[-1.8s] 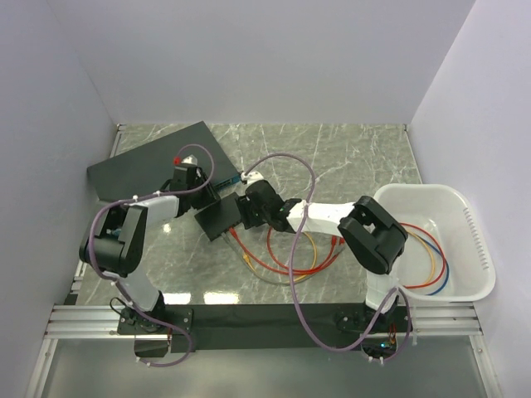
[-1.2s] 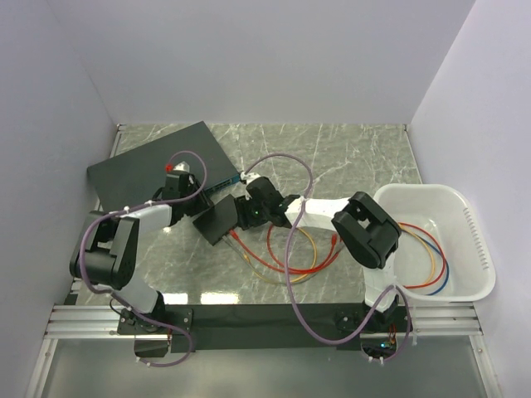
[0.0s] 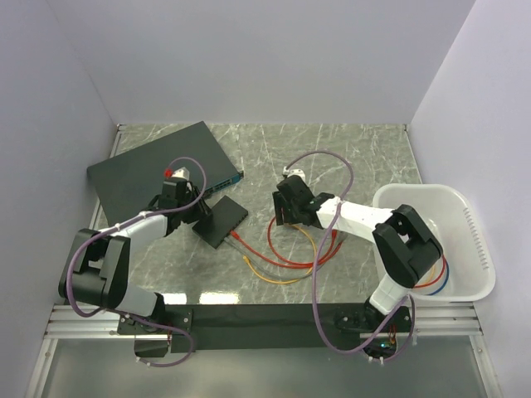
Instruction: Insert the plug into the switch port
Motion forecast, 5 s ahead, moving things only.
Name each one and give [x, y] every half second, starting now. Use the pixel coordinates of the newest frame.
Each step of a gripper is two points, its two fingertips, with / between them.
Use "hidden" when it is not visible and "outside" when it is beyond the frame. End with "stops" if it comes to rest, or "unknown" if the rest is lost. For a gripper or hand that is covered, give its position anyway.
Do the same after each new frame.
yellow ethernet cable: [290, 264] [290, 264] [266, 265] [265, 265] [264, 262] [263, 258] [262, 254] [261, 251] stops
red ethernet cable: [294, 247] [294, 247] [292, 246] [292, 244] [289, 245] [285, 247] [281, 248] stops
robot's left gripper: [203, 214]/[210, 211] [203, 213]/[210, 210] [203, 213]/[210, 210] [202, 214]/[209, 211] [198, 203]/[205, 200] [198, 196]/[205, 192] [203, 193]/[210, 190] [217, 202]/[224, 200] [227, 207]/[235, 208] [232, 206]/[238, 208] [231, 203]/[237, 204]
robot's right gripper: [280, 218]/[298, 215] [278, 224]/[295, 221] [282, 225]/[284, 225] [291, 226]/[291, 226] [310, 192]/[310, 192] [302, 166]/[302, 166] [247, 197]/[247, 197] [244, 214]/[244, 214] [241, 211]/[241, 211] stops

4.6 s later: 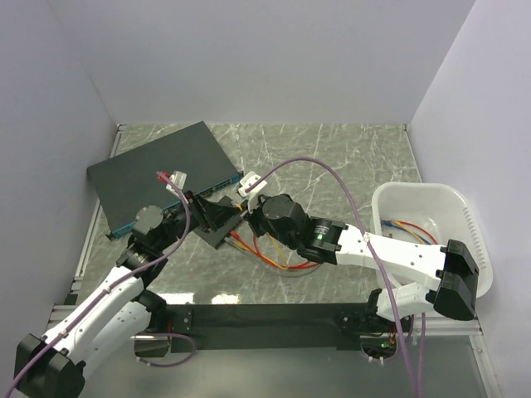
robot's left gripper: [232, 206]/[239, 208] [230, 202]/[237, 203] [236, 200]/[237, 200] [237, 205]/[237, 205] [239, 210]/[239, 210] [244, 208]/[244, 208] [243, 207]/[243, 207] [244, 205]/[244, 205] [242, 197]/[247, 205] [215, 195]/[228, 192] [210, 202]/[222, 197]
robot's right gripper: [243, 211]/[243, 211] [243, 210]/[243, 210] [243, 213]/[243, 213] [255, 201]/[274, 188] [266, 200]/[266, 196] [257, 215]/[256, 210] [250, 217]/[249, 213] [247, 217]/[247, 215] [248, 216]/[248, 215] [255, 219]/[256, 218] [249, 231]/[251, 230]

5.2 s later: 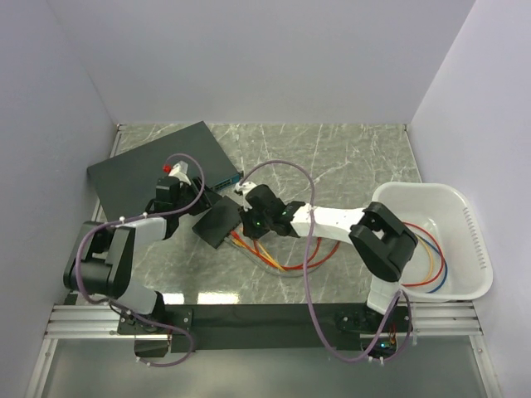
robot's left gripper: [210, 202]/[221, 197] [214, 205]/[223, 200] [215, 205]/[224, 200] [215, 204]/[224, 200] [215, 202]/[223, 198] [219, 196]/[225, 196] [227, 216]/[229, 214] [224, 210]/[225, 209] [222, 206]/[223, 209] stops
robot's right gripper: [246, 232]/[247, 231] [245, 230]/[247, 229] [245, 229]/[246, 228] [242, 232]/[243, 231] [251, 237]/[253, 236] [243, 219]/[244, 218] [236, 213]/[236, 213] [235, 213]/[235, 213] [234, 214]/[234, 214] [231, 216]/[231, 217] [226, 215]/[226, 215]

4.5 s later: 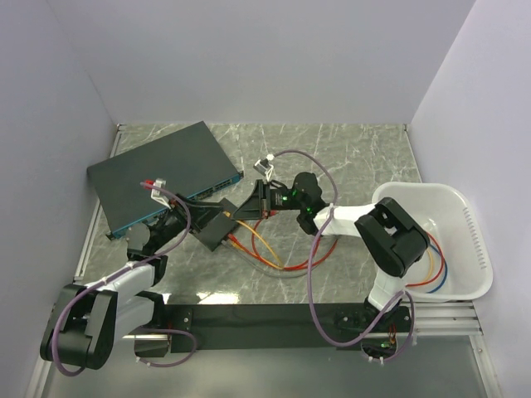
robot's left gripper: [221, 204]/[223, 207] [222, 204]/[223, 205] [222, 194]/[222, 194] [220, 197]/[220, 197] [221, 200]/[222, 199] [222, 199]/[222, 199] [222, 199]/[223, 199] [220, 198]/[225, 195] [221, 197]/[226, 196] stops
robot's right gripper: [230, 217]/[230, 217] [226, 214]/[226, 214] [224, 206]/[227, 205] [231, 206]/[240, 200] [221, 213]/[229, 207] [221, 210]/[229, 205] [224, 212]/[227, 210] [223, 212]/[224, 211] [227, 213]/[227, 213] [226, 208]/[226, 208] [225, 208]/[225, 208]

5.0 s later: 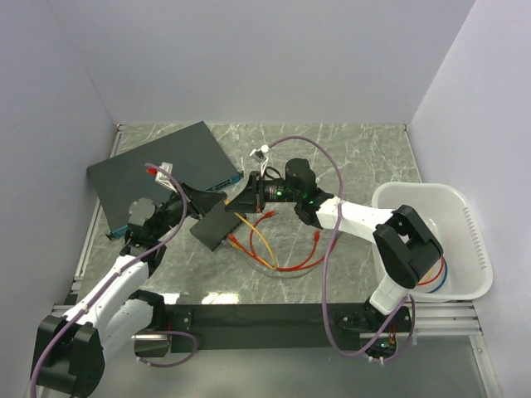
yellow ethernet cable: [253, 240] [255, 240] [258, 240] [259, 240] [259, 240] [259, 240] [257, 241] [263, 252] [259, 251] stops
robot's left gripper: [224, 194]/[225, 194] [221, 195]/[222, 195] [224, 197]/[225, 196] [224, 197]/[225, 196] [224, 197]/[225, 196] [224, 196]/[224, 196] [223, 197]/[225, 196] [210, 202]/[219, 196] [211, 204]/[217, 200] [214, 204]/[219, 201] [217, 201]/[222, 198]
robot's right gripper: [225, 208]/[225, 208] [225, 202]/[235, 197] [222, 207]/[232, 201] [225, 207]/[234, 201] [224, 207]/[230, 203] [226, 206]/[230, 204] [228, 207]/[230, 206] [244, 230]/[246, 228] [242, 238]/[244, 237] stops

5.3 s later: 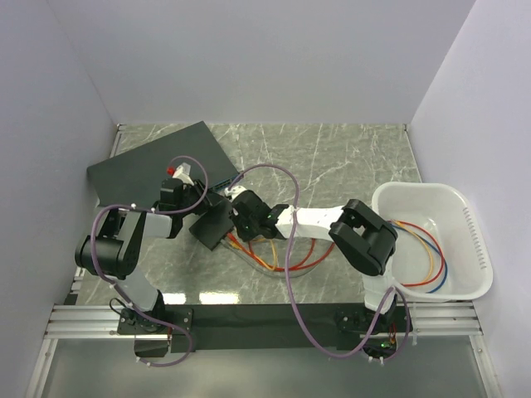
small black network switch: [217, 224] [215, 223] [212, 223] [210, 221] [209, 220] [209, 220] [210, 218] [211, 214] [212, 210] stops
yellow ethernet cable: [256, 248] [253, 247] [251, 247] [249, 247] [248, 247] [248, 247] [247, 246] [244, 244] stops
red ethernet cable: [286, 260] [284, 260] [282, 261] [280, 262] [278, 262] [278, 262] [275, 263] [271, 264] stops
red ethernet cable: [275, 251] [273, 251] [271, 252] [268, 253] [266, 254] [266, 254] [264, 255] [260, 256] stops
grey ethernet cable: [283, 269] [281, 269] [278, 269] [274, 271] [273, 271] [273, 271] [271, 271] [268, 271] stops
robot's left gripper: [218, 200]/[223, 198] [221, 202]/[225, 200] [222, 201]/[226, 199] [223, 202]/[227, 199] [216, 202]/[221, 199] [200, 205]/[205, 202] [201, 206]/[206, 203] [213, 198]/[219, 196] [225, 196]/[230, 194] [230, 197]/[234, 195] [227, 205]/[233, 202]
robot's right gripper: [239, 234]/[241, 233] [237, 235]/[239, 233] [235, 235]/[237, 233] [232, 233]/[234, 232] [231, 231]/[233, 230] [231, 231]/[233, 230] [231, 230]/[233, 229] [230, 228]/[232, 227] [228, 222]/[230, 221] [228, 218]/[243, 213] [241, 212]/[259, 207]

